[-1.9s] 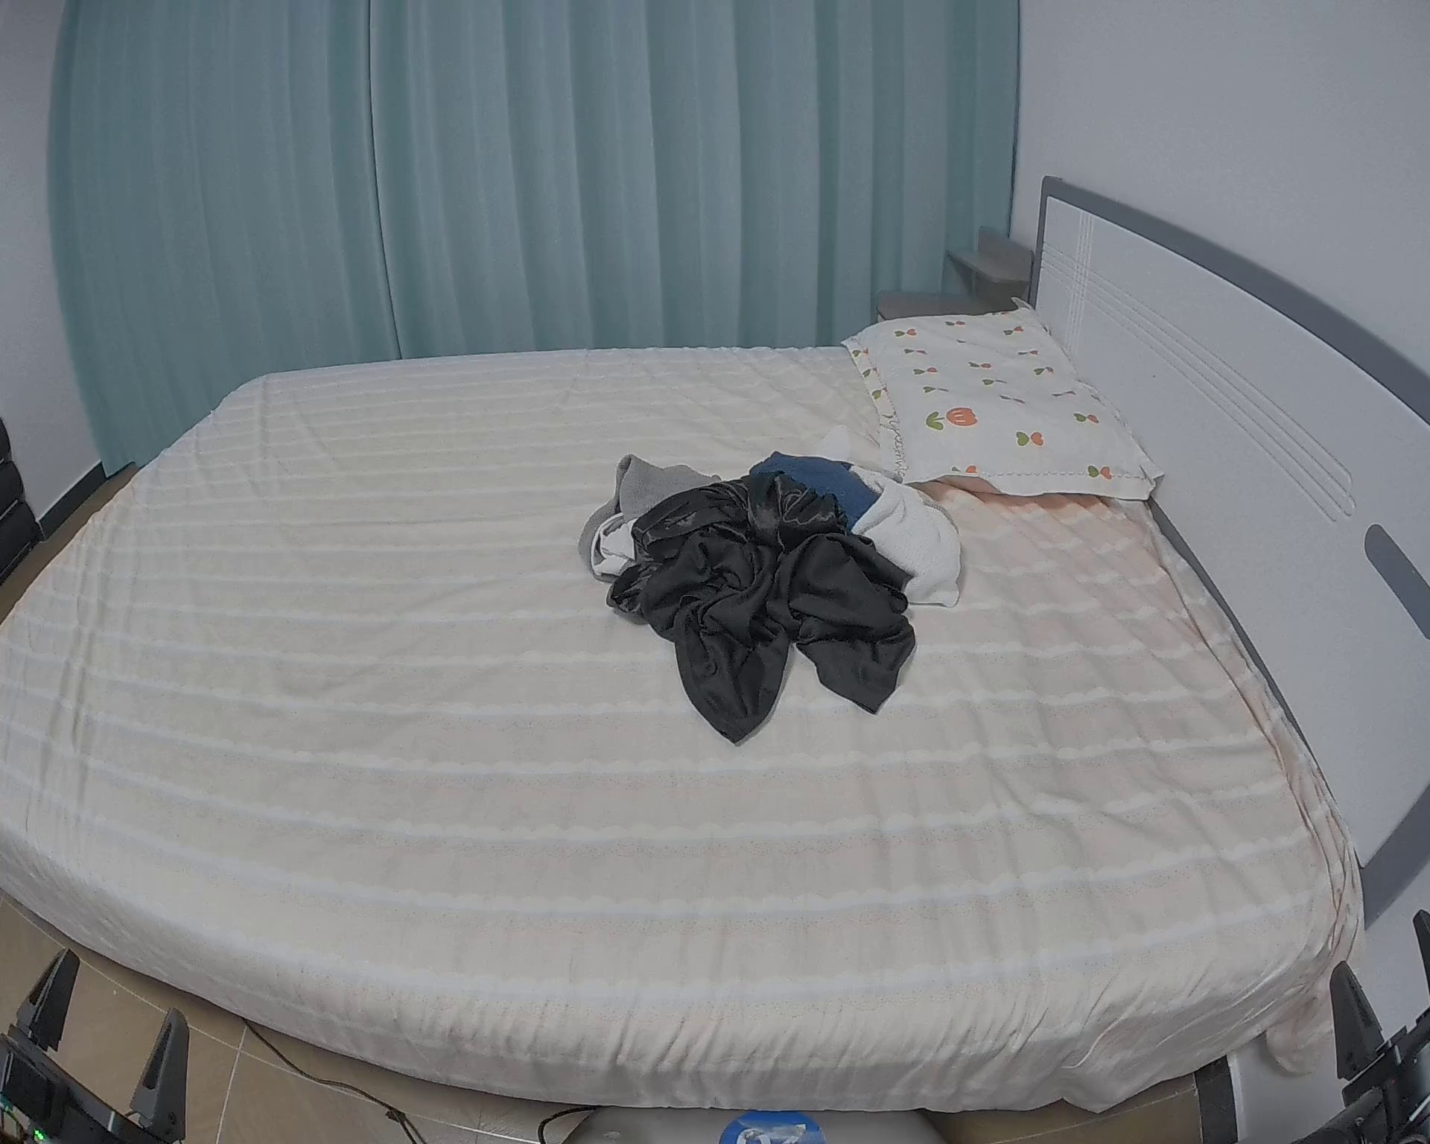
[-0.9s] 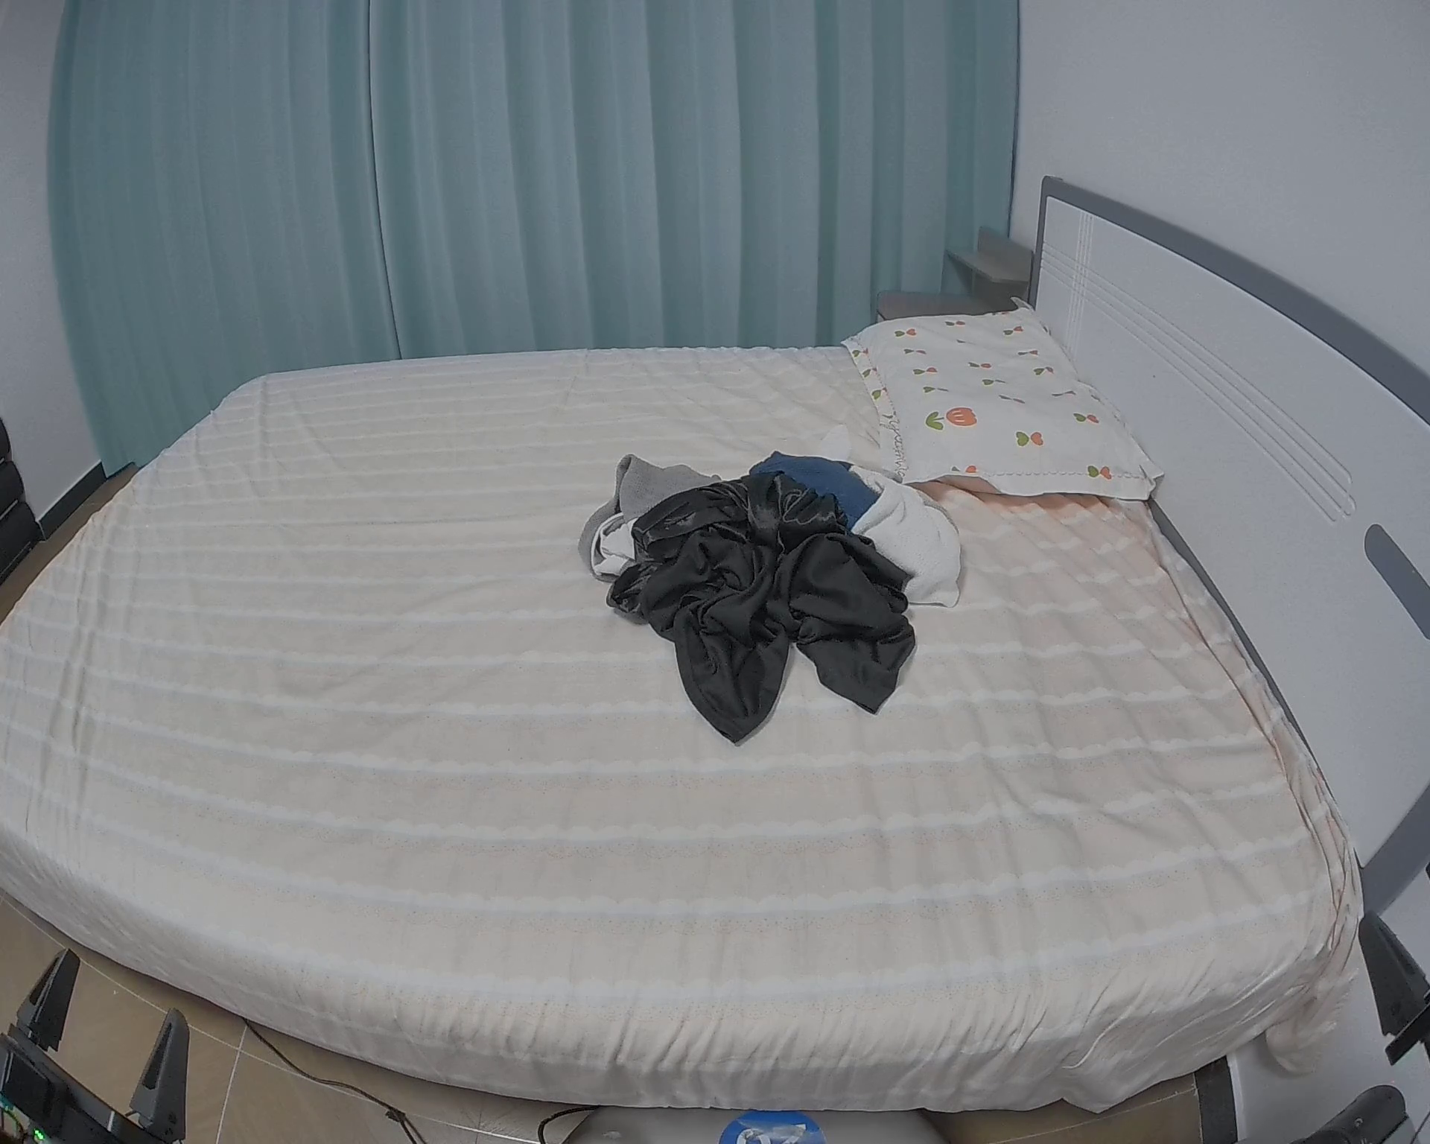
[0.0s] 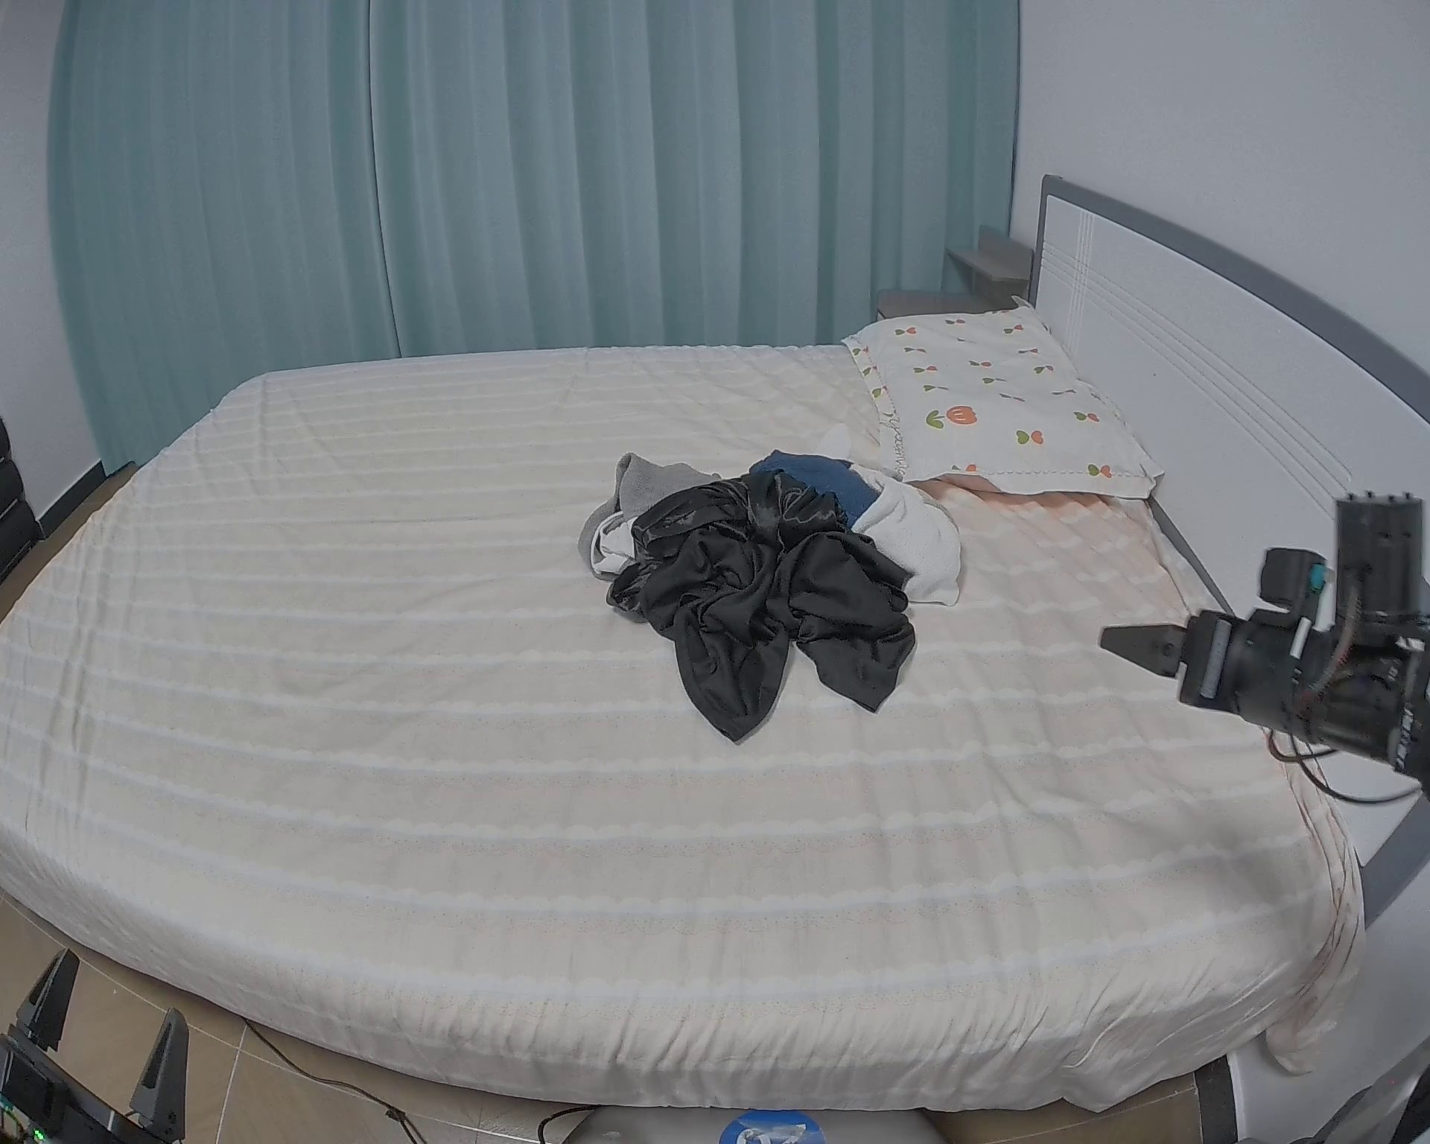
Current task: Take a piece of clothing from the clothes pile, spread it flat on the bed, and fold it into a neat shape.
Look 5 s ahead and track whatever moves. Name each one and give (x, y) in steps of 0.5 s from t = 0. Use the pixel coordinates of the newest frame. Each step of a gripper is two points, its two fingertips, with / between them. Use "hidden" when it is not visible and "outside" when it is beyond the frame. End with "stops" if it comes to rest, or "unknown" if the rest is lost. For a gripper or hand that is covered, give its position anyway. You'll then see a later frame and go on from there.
black T-shirt: (764, 612) (764, 612) (764, 612) (764, 612) (764, 612) (765, 613) (772, 619) (798, 639) (801, 652) (803, 664) (804, 670)
robot's left gripper: (73, 953)/(174, 1011) (73, 953)/(174, 1010) (73, 953)/(174, 1010) (73, 953)/(174, 1011) (73, 953)/(174, 1011) (72, 953)/(174, 1011) (72, 952)/(174, 1011) (62, 943)/(159, 998) (65, 811)/(160, 883) (307, 743)/(425, 802) (605, 715)/(727, 750)
robot's right gripper: (1087, 615)/(1175, 641) (908, 572)/(993, 613) (840, 628)/(918, 666) (830, 652)/(904, 687) (848, 673)/(868, 682) (869, 663)/(874, 665) (905, 703)/(910, 706) (964, 745)/(969, 748) (981, 725)/(985, 727) (959, 725)/(963, 727) (929, 729)/(933, 730)

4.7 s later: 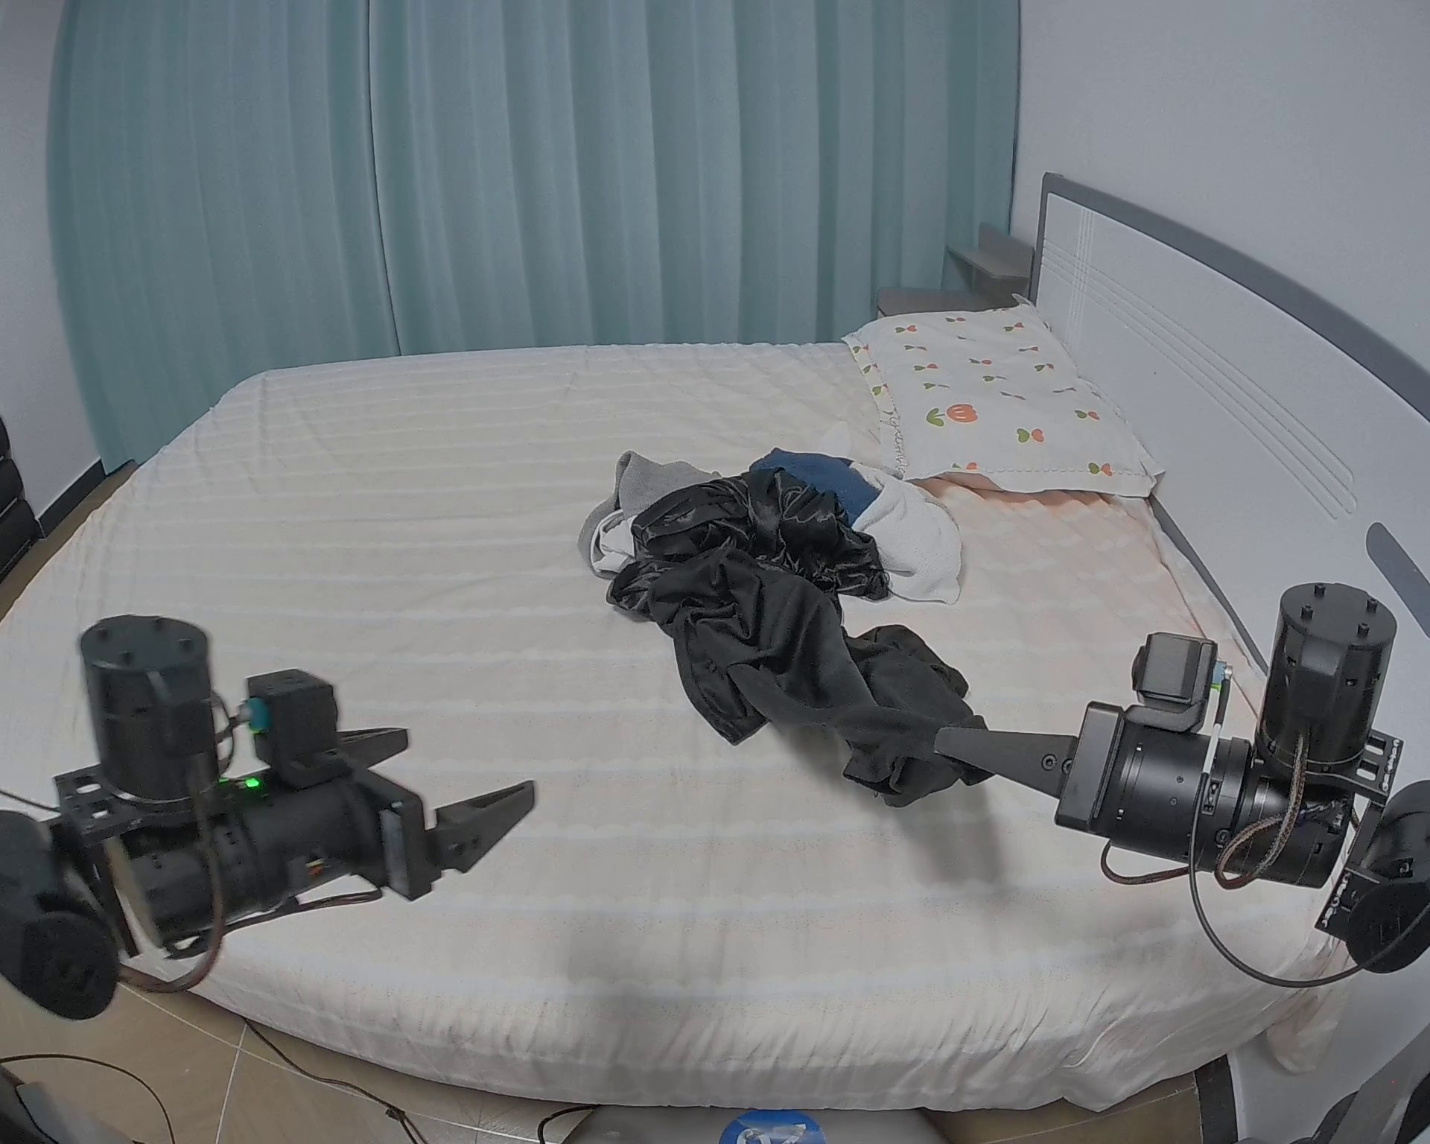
black T-shirt: (804, 668) (804, 671) (804, 674) (851, 669) (891, 661) (882, 684) (856, 696) (828, 711) (801, 759) (792, 758) (789, 754)
robot's left gripper: (435, 733)/(559, 782) (657, 728)/(775, 752) (693, 707)/(804, 707) (663, 693)/(765, 676) (594, 712)/(682, 690) (647, 709)/(653, 707) (644, 681)/(650, 677) (601, 686)/(607, 682) (600, 730)/(606, 726) (598, 735)/(603, 730) (585, 728)/(591, 724)
robot's right gripper: (944, 728)/(948, 730) (931, 717)/(934, 719) (956, 674)/(959, 676) (1057, 540)/(1058, 544) (1093, 428)/(1093, 433) (1063, 477)/(1065, 482) (1012, 488)/(1015, 492) (985, 495)/(988, 500) (953, 582)/(957, 586) (953, 591)/(956, 595) (950, 597)/(954, 601)

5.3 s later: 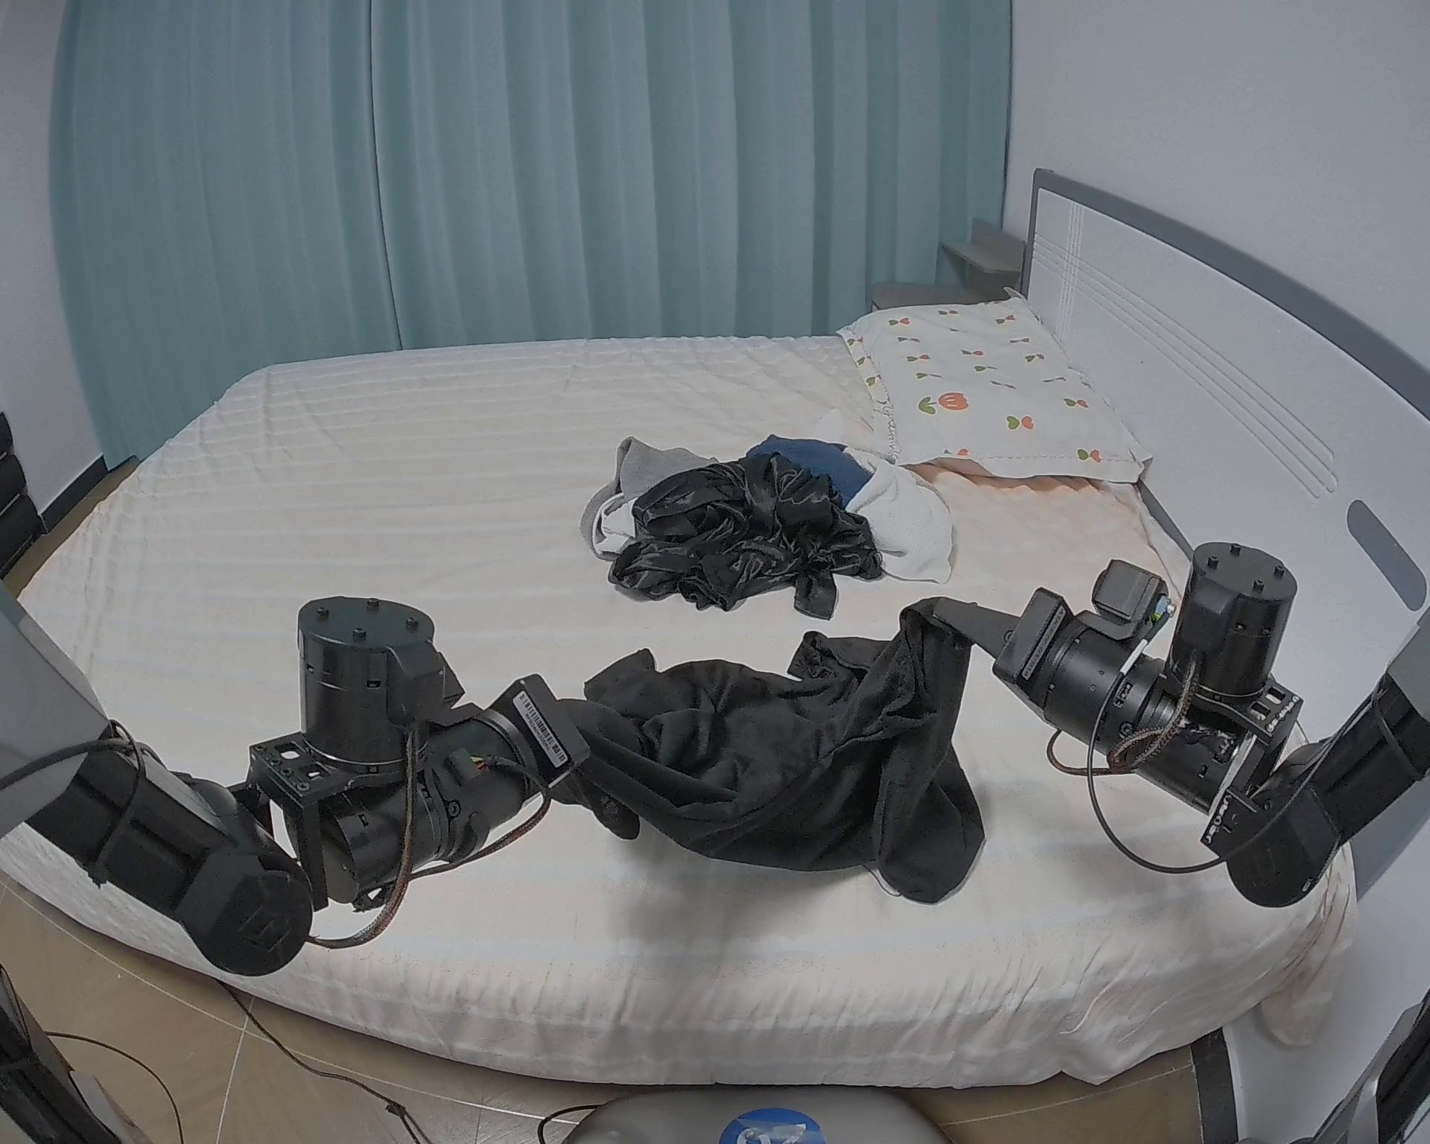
black T-shirt: (786, 753) (822, 755) (840, 757) (857, 759) (860, 764) (865, 762) (865, 764) (848, 689) (830, 614) (813, 538) (800, 612)
robot's left gripper: (580, 718)/(586, 713) (570, 699)/(575, 694) (556, 699)/(561, 694) (539, 691)/(545, 686) (516, 677)/(522, 672) (511, 668)/(517, 663) (530, 662)/(535, 656) (541, 726)/(547, 721) (481, 605)/(488, 598) (452, 383)/(457, 374) (519, 459)/(523, 453)
robot's right gripper: (947, 598)/(951, 602) (955, 581)/(959, 585) (952, 576)/(957, 580) (948, 580)/(953, 583) (961, 572)/(967, 575) (977, 544)/(983, 547) (989, 553)/(995, 556) (1061, 587)/(1066, 590) (1258, 343)/(1259, 350) (1229, 71)/(1233, 78) (1126, 203)/(1130, 208)

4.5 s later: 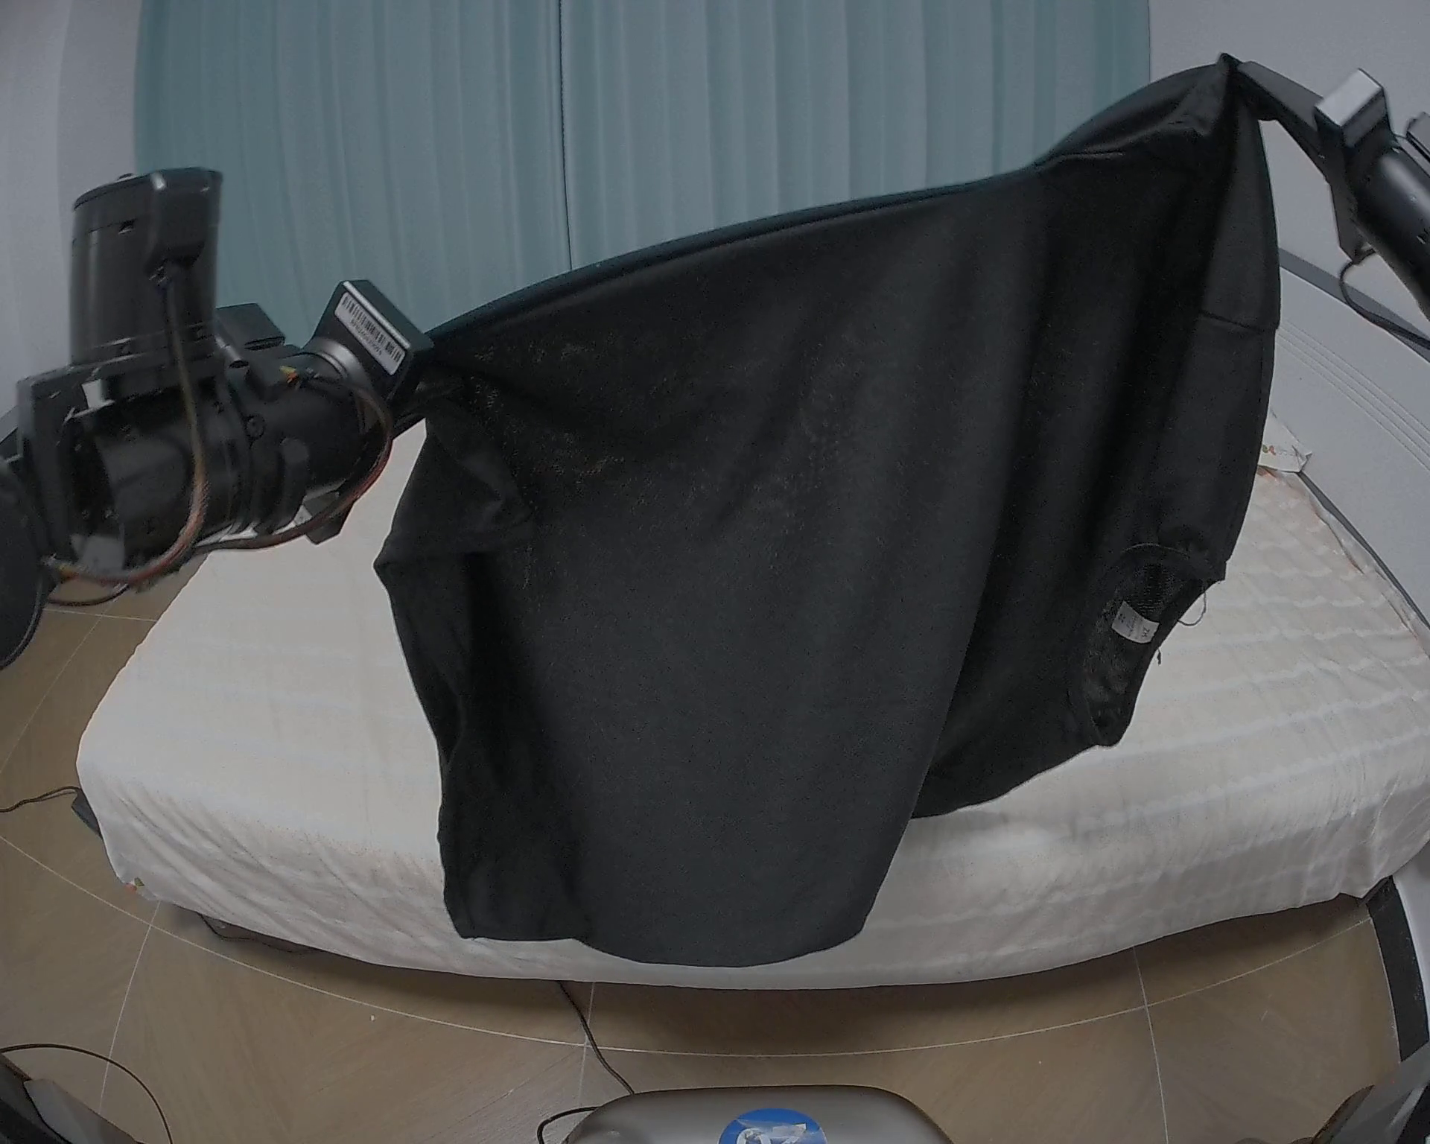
black T-shirt: (813, 538) (800, 612) (787, 686) (775, 751) (769, 786) stops
robot's left gripper: (452, 383)/(457, 374) (519, 459)/(523, 453) (567, 545)/(571, 540) (557, 579)/(608, 500) (526, 618)/(585, 550) (507, 673)/(567, 603) (477, 763)/(538, 689) (461, 814)/(519, 738) (457, 836)/(516, 761) (452, 863)/(517, 795) (482, 892)/(555, 830)
robot's right gripper: (1229, 71)/(1233, 78) (1126, 203)/(1130, 208) (1058, 361)/(1063, 365) (994, 443)/(1048, 482) (978, 526)/(1043, 565) (1000, 628)/(1065, 664) (1019, 699)/(1079, 741) (1005, 749)/(1059, 796) (1036, 772)/(1040, 775) (1079, 755)/(1082, 757) (1054, 741)/(1111, 783)

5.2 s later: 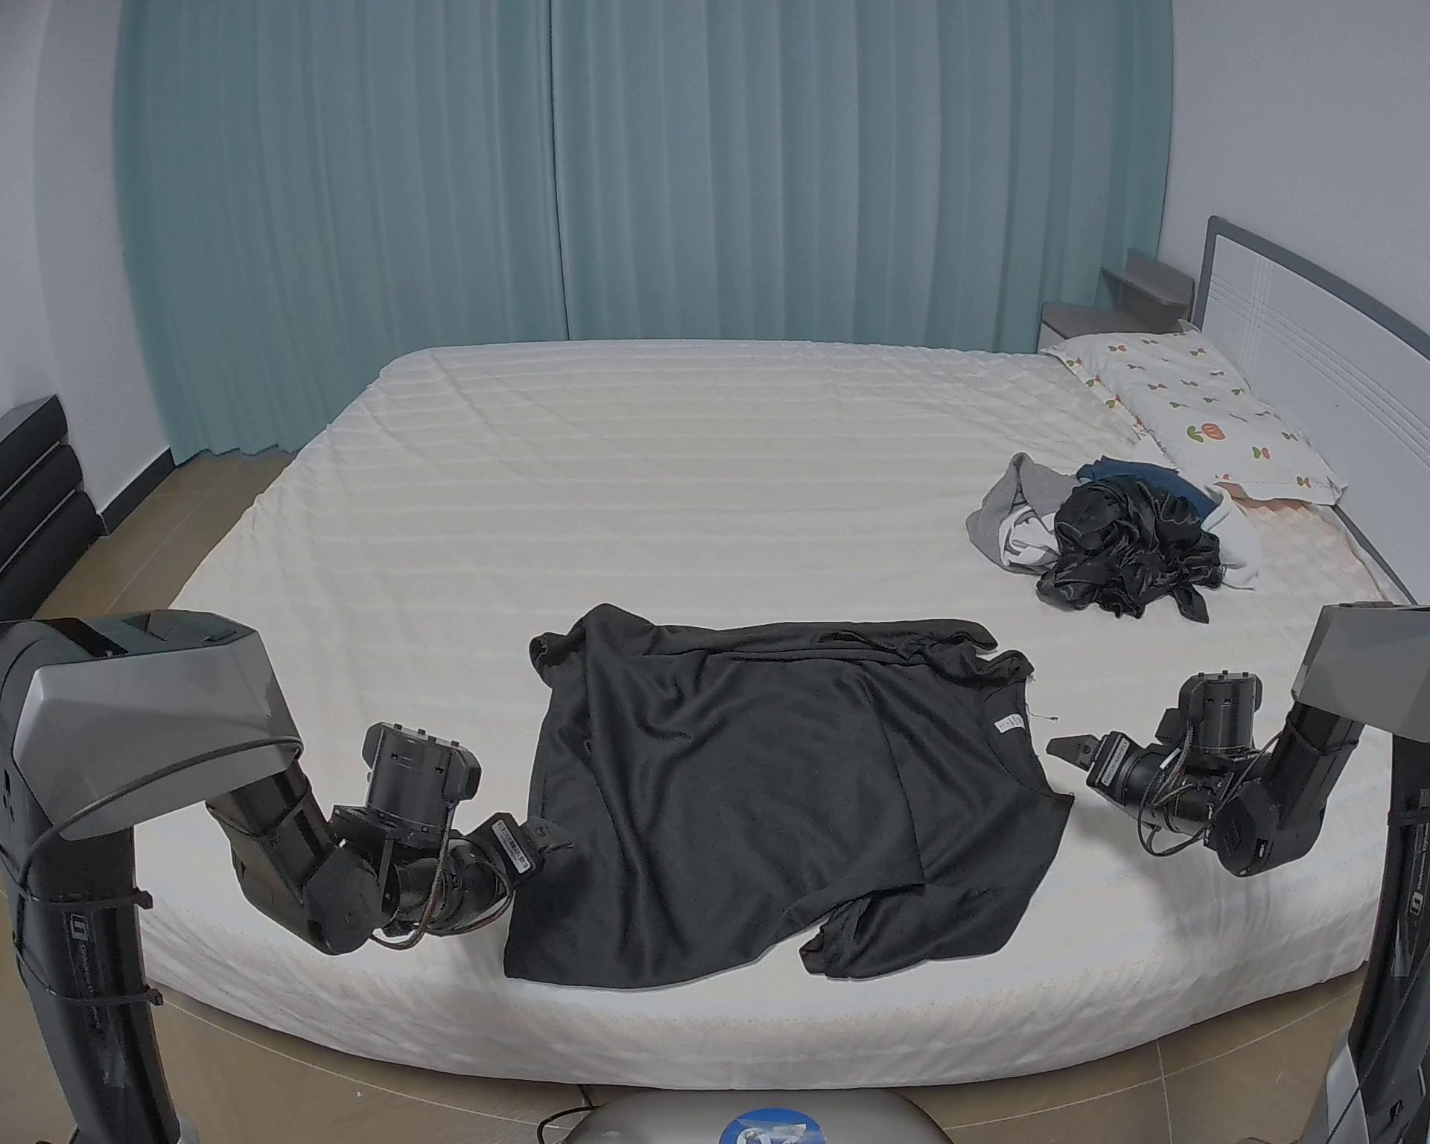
black T-shirt: (777, 786) (773, 787) (769, 788) (762, 788) (753, 785) (747, 779) (748, 765) (746, 759) (744, 755) (752, 759) (762, 763)
robot's left gripper: (489, 895)/(568, 840) (505, 904)/(578, 870) (495, 906)/(500, 904) (468, 898)/(473, 896) (418, 852)/(422, 849) (407, 815)/(411, 812) (420, 786)/(423, 783) (419, 784)/(422, 780) (405, 777)/(408, 773) (402, 780)/(405, 776) (390, 811)/(394, 808)
robot's right gripper: (1054, 739)/(1111, 781) (1054, 737)/(1111, 779) (1039, 758)/(1097, 797) (1009, 802)/(1073, 832) (986, 831)/(1052, 857) (1014, 795)/(1018, 797) (1017, 708)/(1021, 710) (990, 675)/(1047, 716) (994, 755)/(1050, 784) (1010, 769)/(1013, 771) (1086, 790)/(1090, 792)

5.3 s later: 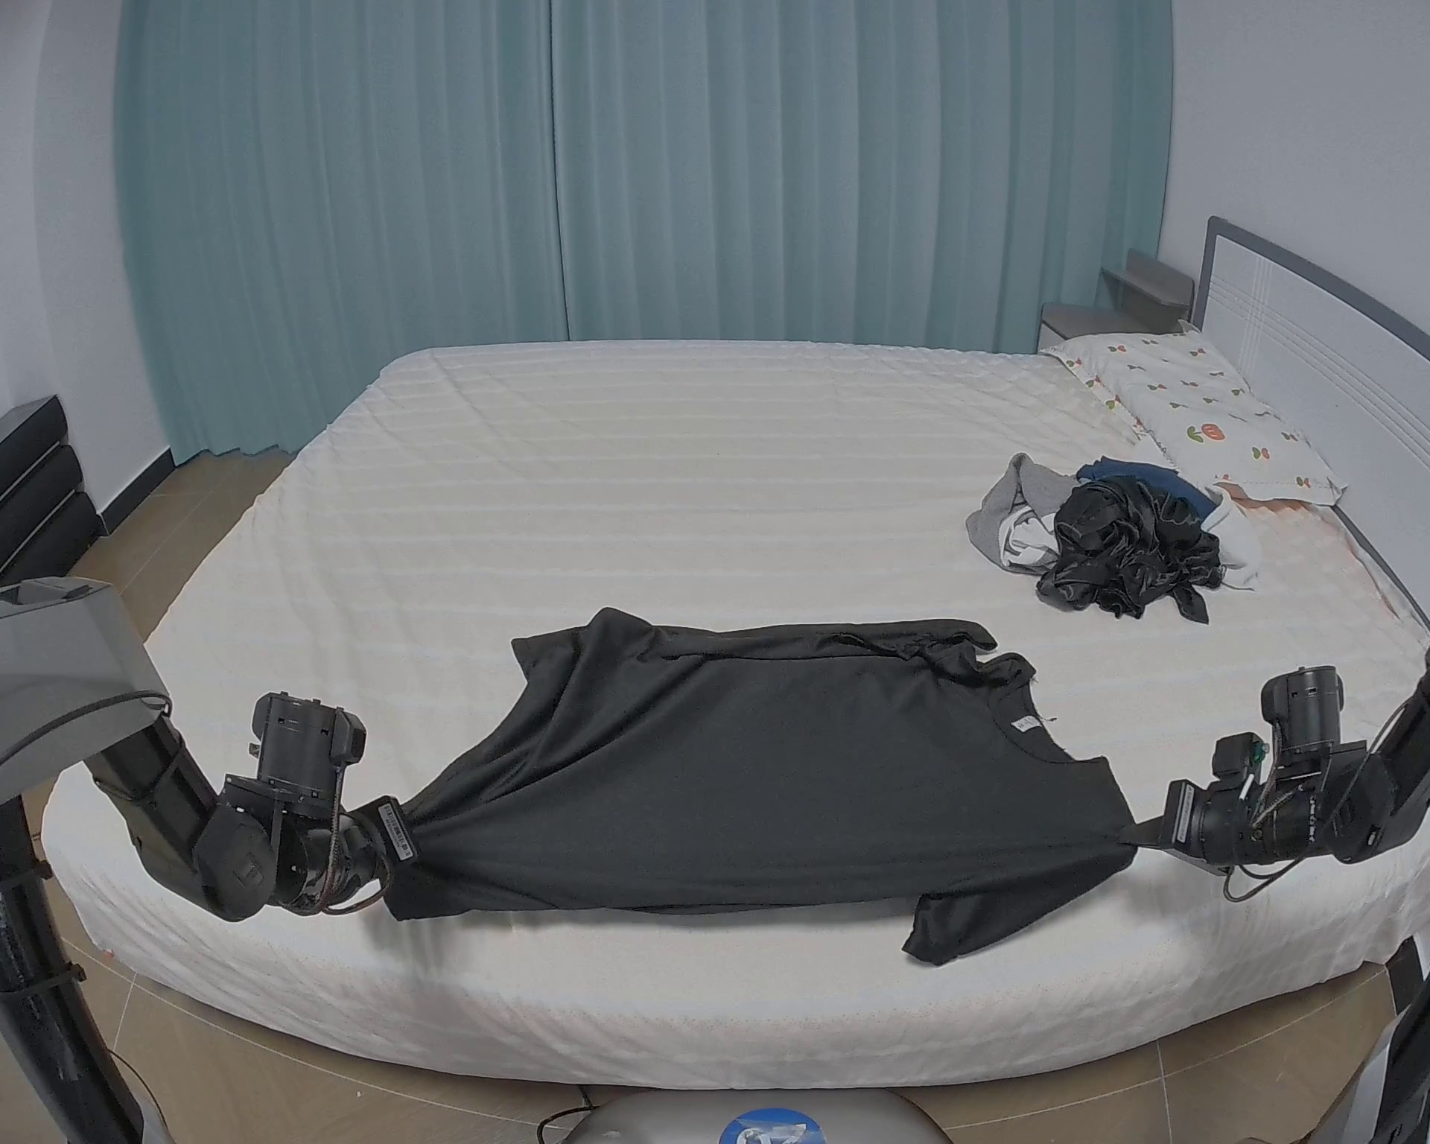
black T-shirt: (773, 780) (776, 826) (775, 859) (773, 871) (773, 883) (773, 903) (775, 921) stops
robot's left gripper: (382, 850)/(387, 848) (372, 920)/(378, 919) (381, 947)/(392, 946) (356, 917)/(461, 895) (393, 868)/(484, 819) (418, 850)/(500, 792) (412, 795)/(485, 731) (440, 743)/(505, 681) (468, 743)/(512, 701) (483, 694)/(486, 690) (482, 697)/(485, 693)
robot's right gripper: (1134, 836)/(1138, 838) (1194, 883)/(1198, 884) (1190, 870)/(1196, 871) (1131, 859)/(1194, 867) (1085, 781)/(1147, 807) (1059, 745)/(1119, 782) (1044, 754)/(1103, 792) (1044, 755)/(1103, 793) (1043, 757)/(1102, 795) (1026, 692)/(1085, 742) (985, 692)/(1049, 737)

